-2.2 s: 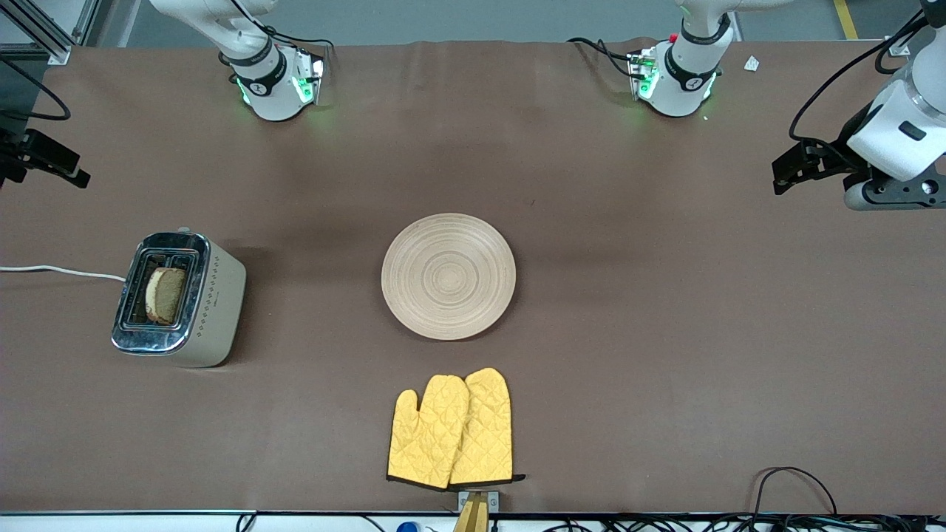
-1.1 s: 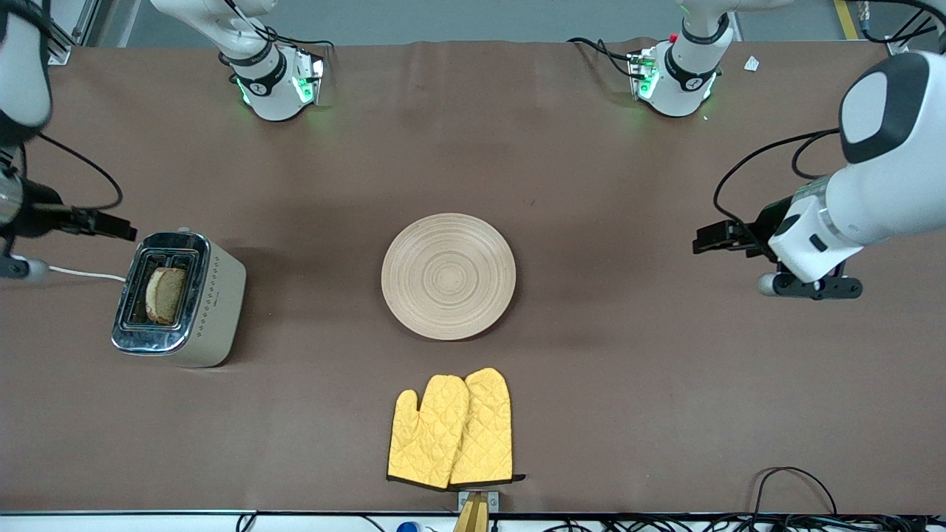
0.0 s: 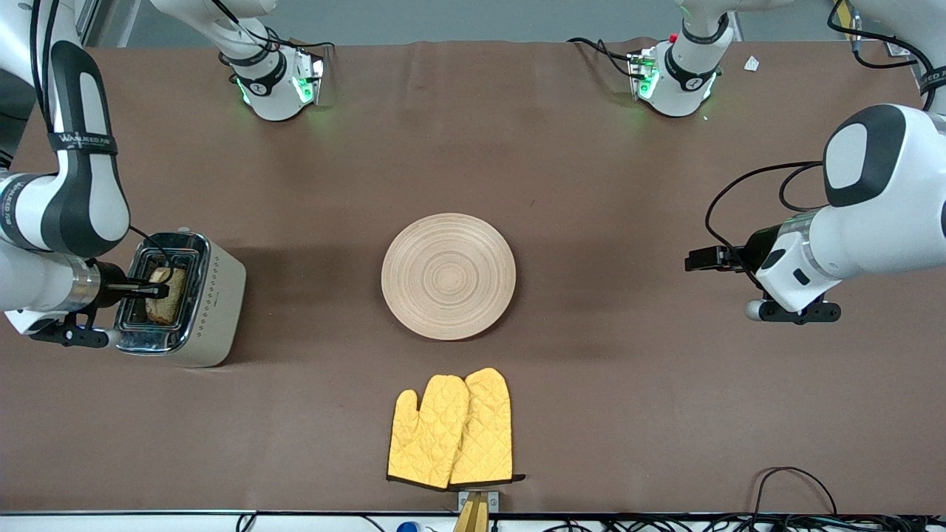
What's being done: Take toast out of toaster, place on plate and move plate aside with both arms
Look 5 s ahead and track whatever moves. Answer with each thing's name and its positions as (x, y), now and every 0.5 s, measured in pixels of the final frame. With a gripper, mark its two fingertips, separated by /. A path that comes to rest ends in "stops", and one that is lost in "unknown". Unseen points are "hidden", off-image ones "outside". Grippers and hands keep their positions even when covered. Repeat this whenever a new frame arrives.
slice of toast: (164, 294) (161, 295) (195, 290) (309, 280) (427, 284) (439, 285) stops
robot's left gripper: (687, 265)/(733, 267) (684, 272)/(728, 273) (681, 274)/(725, 275) (680, 275)/(724, 276) (680, 276)/(724, 277) (677, 275)/(720, 276) (650, 275)/(687, 276) (596, 301)/(625, 295) (540, 305)/(566, 296) (512, 299)/(534, 294) (511, 291)/(526, 295)
robot's right gripper: (150, 288)/(165, 290) (150, 292)/(155, 293) (167, 273)/(173, 272) (288, 266)/(293, 264) (412, 279)/(416, 279) (436, 274)/(450, 276) (302, 290)/(344, 291) (151, 278)/(200, 280) (48, 238)/(97, 246) (15, 207)/(74, 213) (25, 189)/(83, 194)

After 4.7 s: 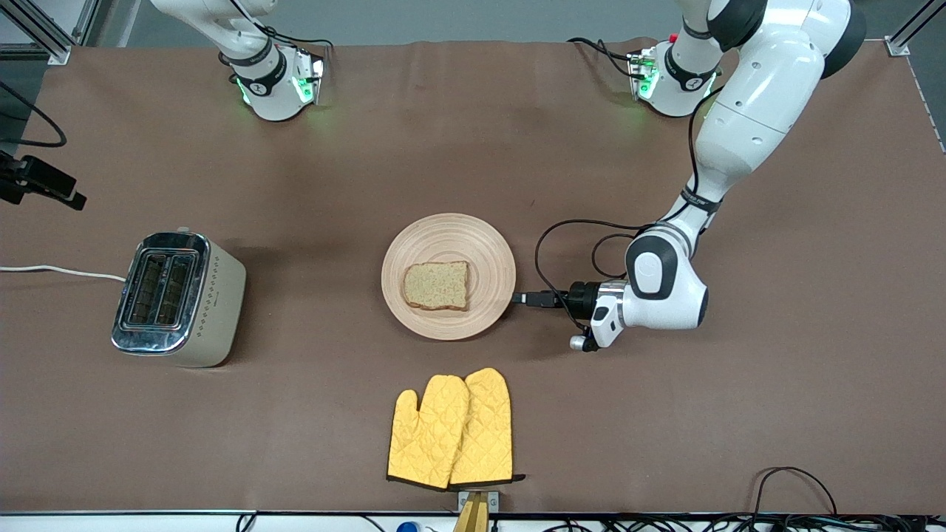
slice of toast: (436, 285) (436, 285) (436, 285) (451, 293) (489, 313) (534, 329) (603, 326) (672, 324) (679, 325) stops
round wooden plate: (448, 276) (448, 276) (448, 276) (463, 284) (501, 303) (546, 317) (615, 315) (684, 314) stops
robot's left gripper: (512, 297)/(531, 296) (508, 287)/(519, 293) (503, 281)/(509, 286) (503, 281)/(505, 283) (520, 300)/(522, 302) (629, 320)/(629, 321) (732, 315)/(732, 316) (754, 305)/(755, 306) (748, 302)/(749, 304) (781, 317)/(792, 319) (788, 319)/(812, 324)

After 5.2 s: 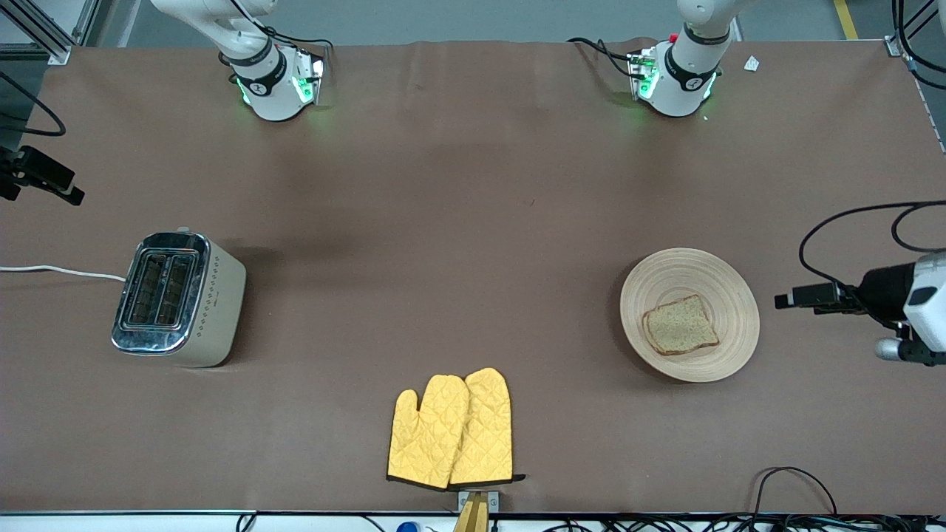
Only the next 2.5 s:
robot's left gripper: (778, 305)/(813, 310) (751, 258)/(807, 271) (790, 208)/(858, 215) (776, 165)/(842, 167) (780, 155)/(846, 157) (797, 154)/(864, 155)

